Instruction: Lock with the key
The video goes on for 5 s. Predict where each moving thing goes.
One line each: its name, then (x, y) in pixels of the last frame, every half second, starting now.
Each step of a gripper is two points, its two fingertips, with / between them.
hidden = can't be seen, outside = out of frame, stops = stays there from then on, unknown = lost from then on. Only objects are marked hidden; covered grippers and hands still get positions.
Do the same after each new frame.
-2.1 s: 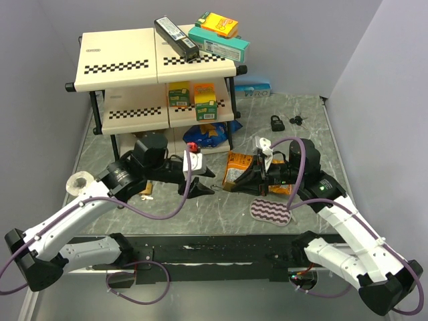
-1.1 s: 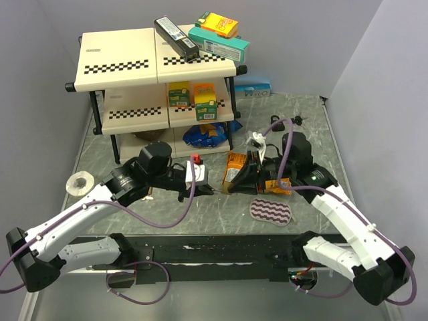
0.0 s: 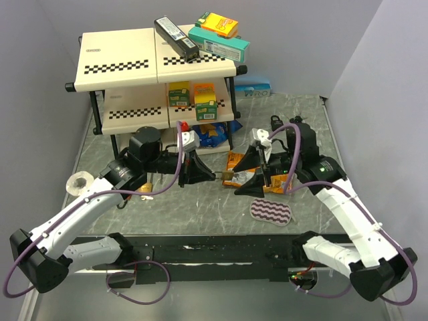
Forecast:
small brass padlock: (223, 175) (224, 175) (225, 177) (226, 179) (226, 181) (227, 181) (227, 181) (219, 169) (221, 173) (224, 175) (220, 167)
robot's left gripper: (215, 177)/(215, 177) (216, 176)/(216, 176) (218, 179)/(218, 179) (222, 181)/(223, 181) (225, 181)/(225, 181) (227, 183)/(227, 183) (227, 182)/(227, 182) (216, 168)/(216, 168) (217, 172)/(217, 172) stops
robot's right gripper: (234, 192)/(232, 171) (227, 186)/(226, 178) (225, 184)/(225, 180) (224, 188)/(223, 184) (223, 190)/(223, 187) (224, 191)/(224, 188) (225, 190)/(225, 187) (240, 180)/(241, 169) (234, 185)/(235, 171) (231, 184)/(231, 174) (231, 178)/(231, 178)

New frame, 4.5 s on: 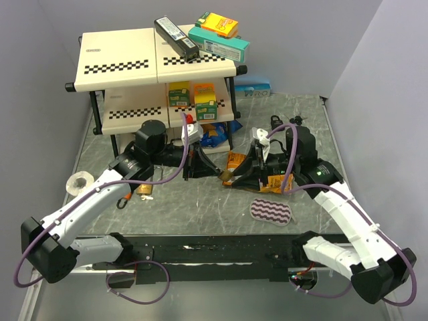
small brass padlock: (224, 175) (219, 166) (213, 161) (204, 165) (196, 171) (194, 172) (194, 171) (197, 168) (205, 162) (216, 158) (219, 159)
robot's left gripper: (220, 173)/(220, 173) (220, 173)/(220, 173) (210, 158)/(210, 158) (200, 166)/(201, 166) (194, 171)/(194, 171) (192, 171)/(192, 171) (192, 170)/(192, 171) (193, 168)/(193, 168) (202, 160)/(202, 160) (213, 158)/(214, 158) (217, 157)/(217, 157)
robot's right gripper: (231, 184)/(231, 174) (232, 178)/(232, 178) (250, 173)/(250, 173) (263, 136)/(263, 136) (262, 125)/(262, 125) (261, 123)/(261, 123) (261, 124)/(264, 124) (255, 127)/(266, 126) (257, 124)/(273, 111) (231, 176)/(239, 150) (219, 172)/(226, 149)

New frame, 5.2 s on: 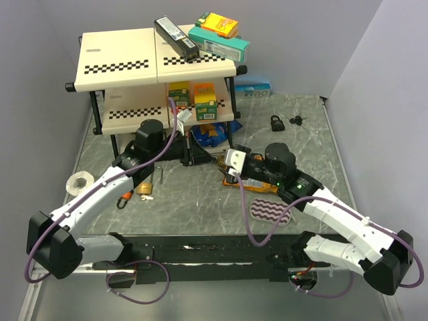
small brass padlock: (218, 160) (216, 161) (215, 161) (234, 153) hidden hidden hidden (255, 127) (253, 129) stops
robot's left gripper: (216, 160)/(216, 160) (213, 160)/(214, 160) (212, 161)/(212, 161) (201, 158)/(212, 160) (161, 143)/(175, 144) (123, 147)/(140, 141) (117, 151)/(135, 144) (116, 151)/(134, 144) (116, 152)/(134, 146) (116, 153)/(134, 146) (118, 155)/(136, 149)
robot's right gripper: (218, 168)/(223, 151) (216, 168)/(219, 154) (214, 168)/(217, 154) (221, 162)/(225, 151) (263, 143)/(271, 139) (254, 127)/(262, 125) (252, 122)/(259, 122) (250, 129)/(257, 129) (249, 131)/(257, 132) (246, 131)/(259, 133) (244, 132)/(259, 134)

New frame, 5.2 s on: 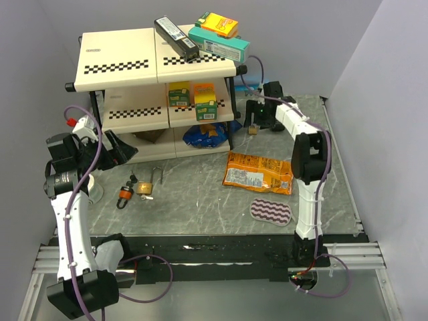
large long-shackle brass padlock: (148, 185) (148, 185) (148, 185) (148, 185) (148, 185) (148, 185) (154, 183) (176, 176) (208, 173) (223, 172) (225, 169)
robot's left gripper: (118, 155)/(136, 149) (116, 154)/(136, 155) (118, 169)/(137, 175) (133, 184)/(138, 204) (141, 178)/(138, 198) (143, 178)/(140, 195) (144, 188)/(142, 197) (170, 180)/(172, 189) (203, 176)/(209, 184) (220, 177)/(227, 185) (221, 173)/(228, 180)
robot's right gripper: (244, 127)/(260, 128) (266, 134)/(286, 135) (281, 145)/(305, 142) (270, 156)/(291, 152) (265, 164)/(284, 159) (265, 165)/(284, 161) (266, 163)/(285, 159) (264, 161)/(282, 159) (242, 178)/(254, 177) (231, 177)/(240, 176) (224, 180)/(231, 180)

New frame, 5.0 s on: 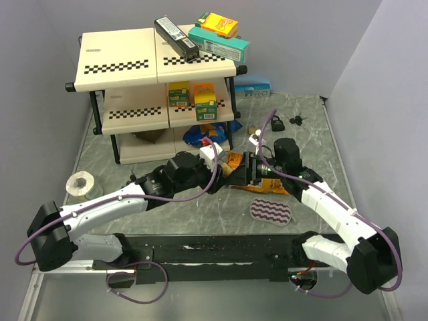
large long-shackle brass padlock: (225, 169) (228, 173) (229, 172) (231, 173) (232, 178) (229, 188) (229, 191) (223, 181) (225, 178) (225, 180) (225, 184)
robot's left gripper: (221, 173)/(228, 180) (226, 174)/(233, 182) (227, 174)/(234, 183) (218, 165)/(229, 183) (206, 162)/(212, 183) (214, 173)/(215, 191) (216, 190)/(216, 191) (208, 183)/(209, 184) (211, 181)/(211, 182) (210, 184)/(210, 185) (214, 191)/(214, 192)
robot's right gripper: (224, 180)/(231, 180) (230, 173)/(237, 173) (229, 176)/(233, 176) (233, 176)/(234, 176) (238, 184)/(239, 181) (236, 194)/(236, 191) (237, 194)/(237, 191) (239, 201)/(238, 176) (230, 192)/(229, 177) (227, 189)/(226, 184) (226, 198)/(225, 194)

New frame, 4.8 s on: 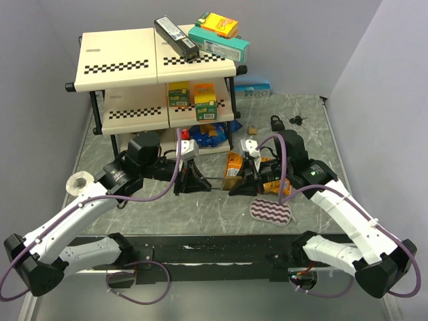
large long-shackle brass padlock: (225, 183) (224, 187) (222, 187) (221, 183) (221, 180) (219, 175) (225, 179) (235, 184) stops
robot's left gripper: (212, 188)/(212, 189) (214, 192)/(214, 193) (219, 187)/(219, 188) (222, 184)/(222, 185) (226, 180)/(226, 181) (227, 172)/(228, 173) (221, 173)/(221, 180) (211, 165)/(212, 188) (224, 178)/(224, 190) (225, 185)/(225, 185) (222, 180)/(222, 181)
robot's right gripper: (227, 193)/(226, 189) (224, 199)/(224, 195) (222, 200)/(221, 196) (220, 196)/(219, 192) (219, 192)/(219, 187) (217, 185)/(216, 180) (227, 190)/(226, 185) (237, 194)/(237, 190) (236, 194)/(235, 189) stops

